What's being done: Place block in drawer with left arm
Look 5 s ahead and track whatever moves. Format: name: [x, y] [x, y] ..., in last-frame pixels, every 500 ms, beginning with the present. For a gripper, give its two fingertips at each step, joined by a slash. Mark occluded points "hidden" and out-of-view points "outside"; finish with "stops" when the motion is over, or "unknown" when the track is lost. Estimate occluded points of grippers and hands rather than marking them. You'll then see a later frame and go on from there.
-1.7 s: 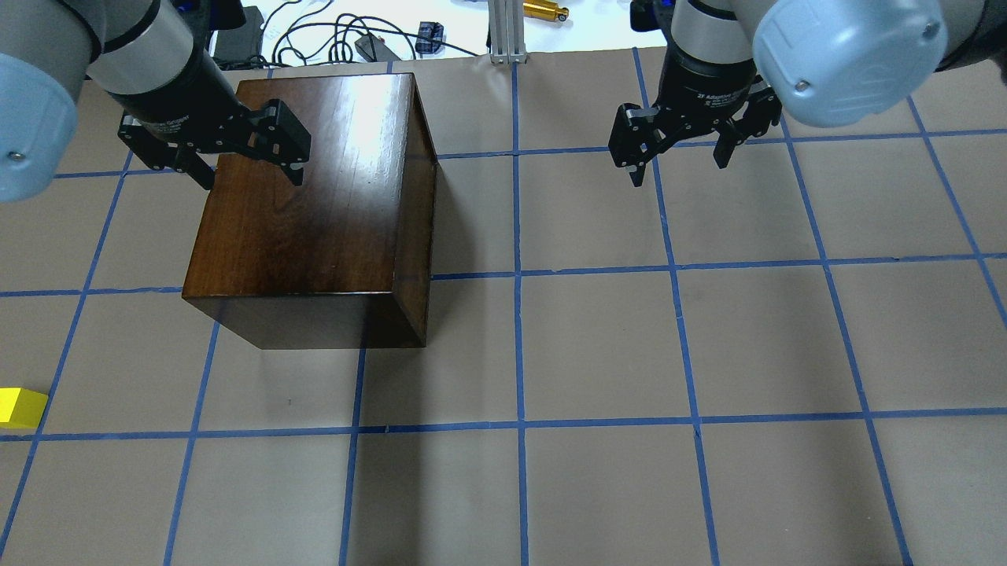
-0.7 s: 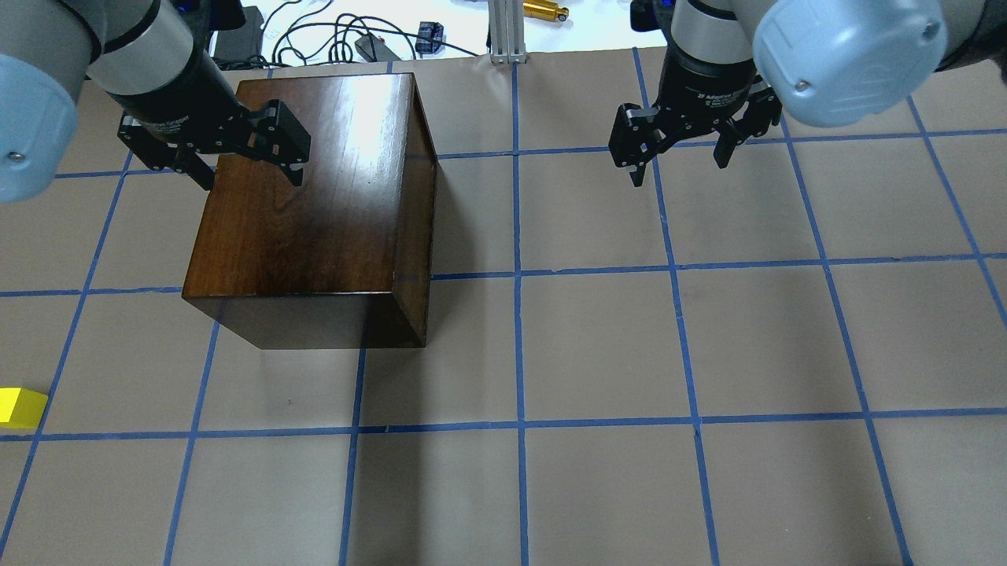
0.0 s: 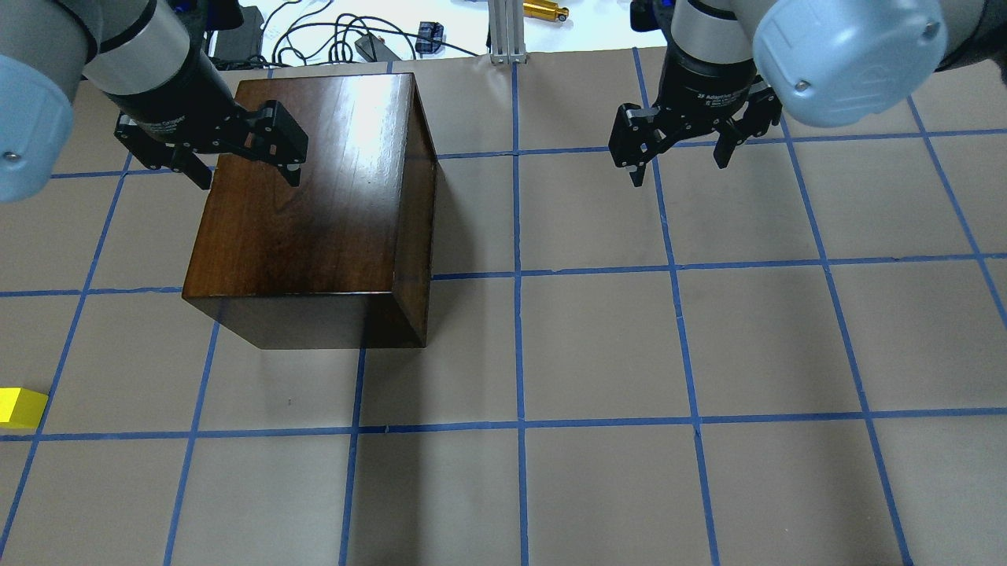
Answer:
left gripper: [294, 186]/[206, 189] [236, 189]/[149, 185] [177, 193]/[92, 180] [119, 196]/[35, 176] [69, 210]/[5, 200] [77, 223]/[6, 237] [150, 205]/[100, 230] [194, 193]/[153, 217] [208, 192]/[174, 217] [216, 195]/[187, 222] [216, 197]/[188, 226]

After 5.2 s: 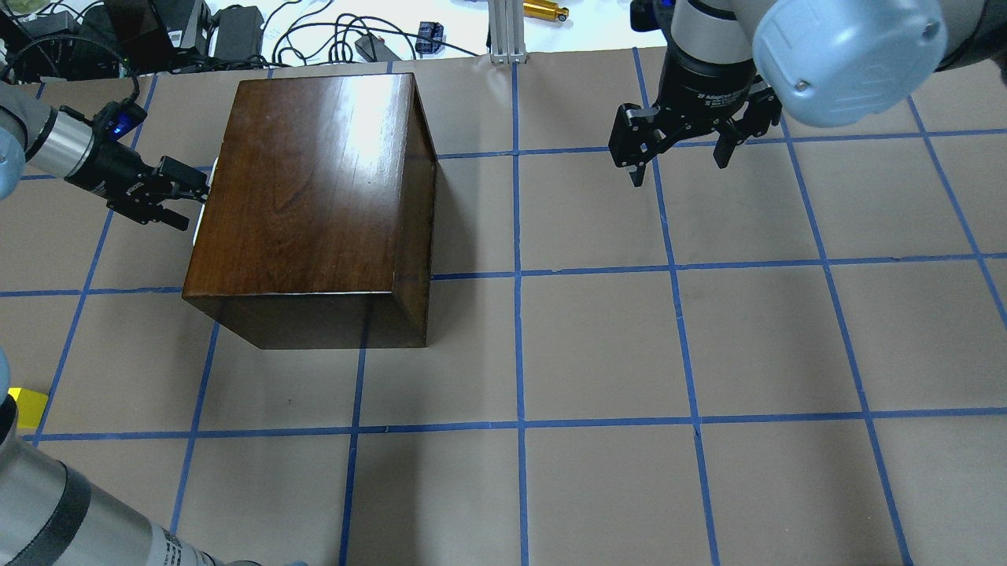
wooden drawer with pale interior: [293, 206] [264, 207] [243, 209] [223, 210] [203, 212] [197, 213] stops
left gripper: [214, 197]/[186, 226] [184, 201]/[152, 233] [159, 210]/[125, 242] [133, 221]/[98, 252] [108, 231]/[72, 261] [89, 232]/[45, 258] [70, 230]/[17, 252] [28, 227]/[2, 244] [69, 208]/[8, 224] [175, 185]/[91, 195] [277, 184]/[189, 192]

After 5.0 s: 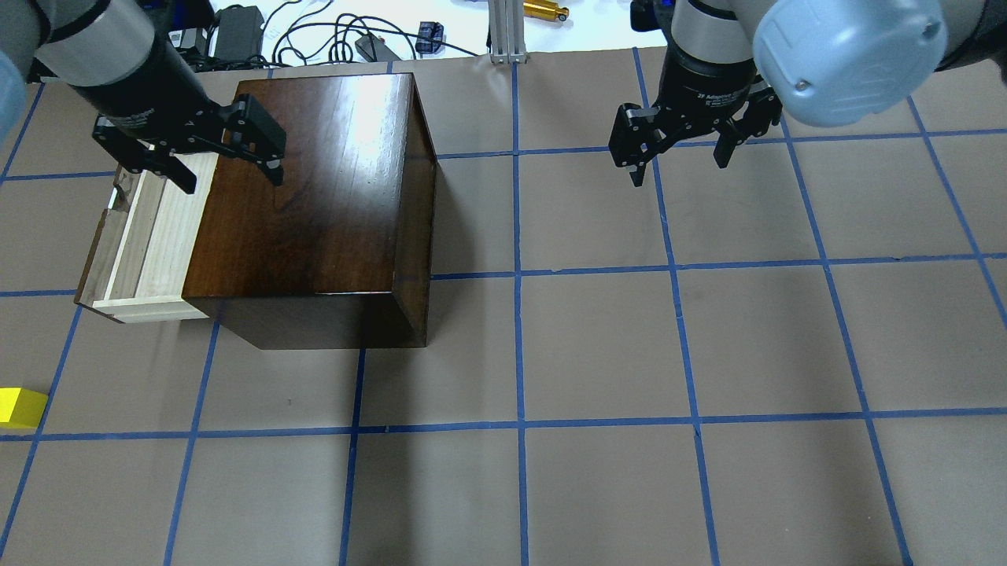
left gripper: [279, 184]/[190, 192] [311, 188]/[223, 192] [313, 187]/[226, 190] [286, 187]/[200, 183] [188, 202]/[113, 177] [76, 241]/[24, 206] outside outside outside [13, 374]/[0, 431] [15, 376]/[0, 433]

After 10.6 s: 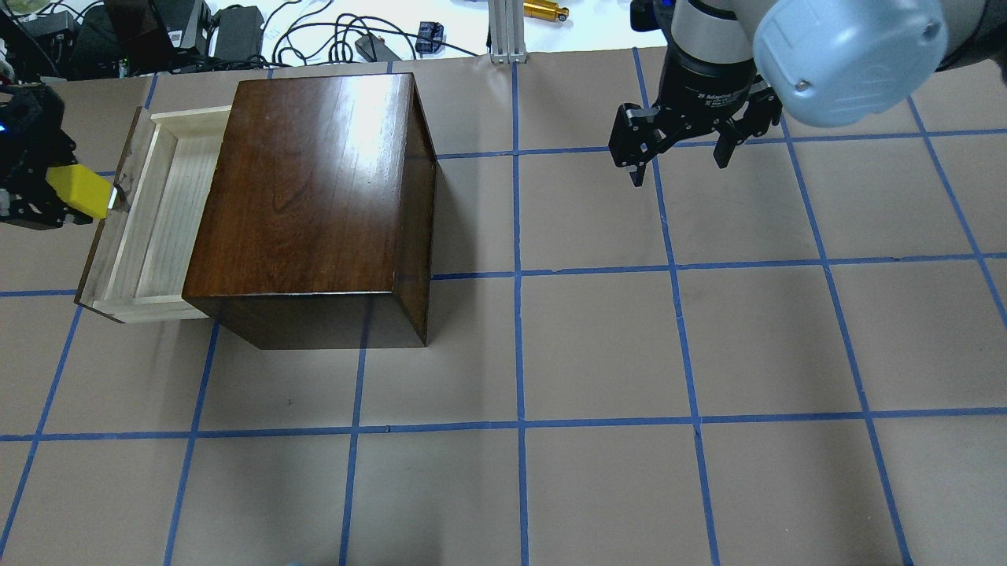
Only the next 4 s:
yellow block: [80, 190] [146, 198] [178, 217] [175, 221] stops
left gripper: [87, 168]/[82, 219] [150, 176]/[147, 226] [181, 194]/[175, 242] [156, 185]/[155, 240] [130, 175]/[134, 239] [130, 170]/[129, 234] [196, 179]/[164, 221] [263, 187]/[199, 208] [316, 193]/[227, 198]

